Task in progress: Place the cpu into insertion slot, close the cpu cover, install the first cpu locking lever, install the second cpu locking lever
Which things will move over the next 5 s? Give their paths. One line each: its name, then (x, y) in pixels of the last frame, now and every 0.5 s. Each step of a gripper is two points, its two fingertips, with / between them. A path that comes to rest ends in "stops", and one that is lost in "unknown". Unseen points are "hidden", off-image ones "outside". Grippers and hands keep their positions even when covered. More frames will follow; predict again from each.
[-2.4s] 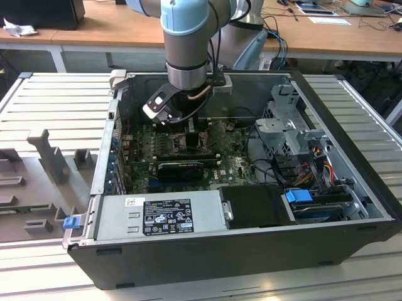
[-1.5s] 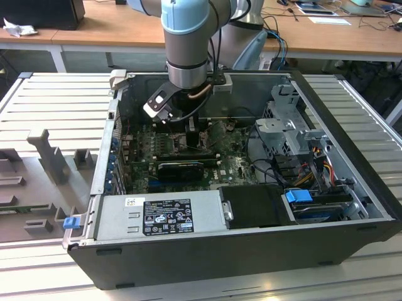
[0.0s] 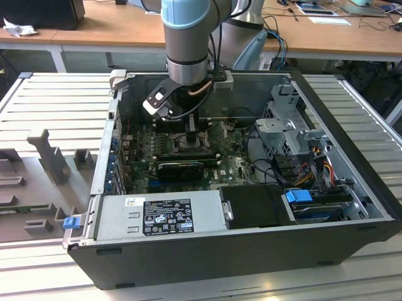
gripper: (191, 142)/(191, 140) (191, 141)/(191, 140) (191, 140)/(191, 140) (194, 137)/(194, 137) (195, 134)/(195, 134) (195, 133)/(195, 133) (195, 132)/(195, 132) (196, 130)/(196, 129) (198, 129)/(198, 129) stops

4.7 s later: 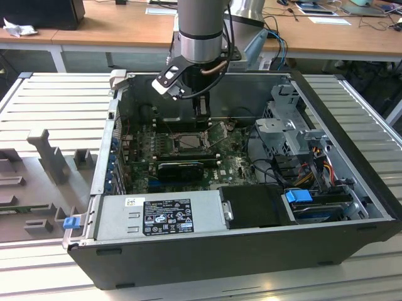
gripper: (200, 128)/(200, 127) (202, 127)/(202, 127) (202, 125)/(202, 125) (202, 125)/(202, 124) (202, 124)/(202, 124) (204, 123)/(204, 123) (206, 121)/(206, 121) (210, 121)/(209, 121) (215, 121)/(215, 121) (220, 121)/(220, 121) (223, 122)/(223, 121)

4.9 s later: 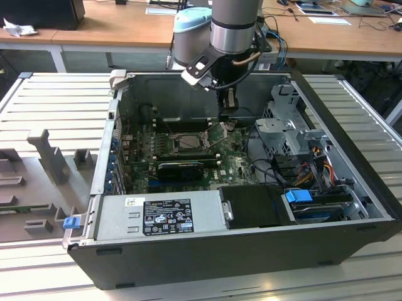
metal cpu socket cover: (216, 134) (216, 134) (216, 134) (216, 134) (215, 134) (215, 133) (214, 133) (212, 132) (209, 132) (206, 132) (203, 132)
gripper: (223, 121)/(223, 121) (226, 122)/(226, 122) (229, 125)/(229, 125) (234, 128)/(234, 128) (231, 130)/(231, 130) (229, 130)/(229, 130) (228, 130)/(228, 130) (225, 130)/(225, 130) (221, 130)/(221, 130) (218, 130)/(218, 130) (216, 130)/(216, 130)

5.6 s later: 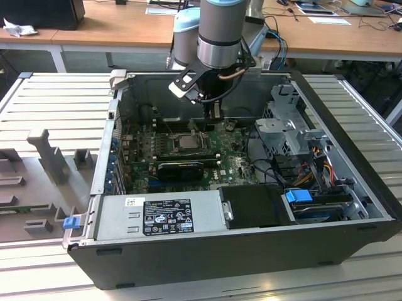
metal cpu socket cover: (199, 133) (196, 135) (194, 137) (192, 140) stops
gripper: (210, 130)/(210, 130) (203, 131)/(203, 131) (201, 134)/(200, 134) (198, 136)/(198, 136) (194, 136)/(194, 136) (191, 136)/(191, 136) (189, 136)/(189, 136) (189, 136)/(188, 136) (189, 135)/(189, 135) stops

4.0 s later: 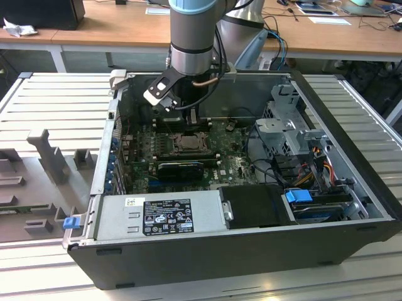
gripper: (189, 135)/(189, 135) (189, 134)/(189, 134) (189, 132)/(189, 132) (189, 127)/(189, 127) (189, 123)/(189, 123) stops

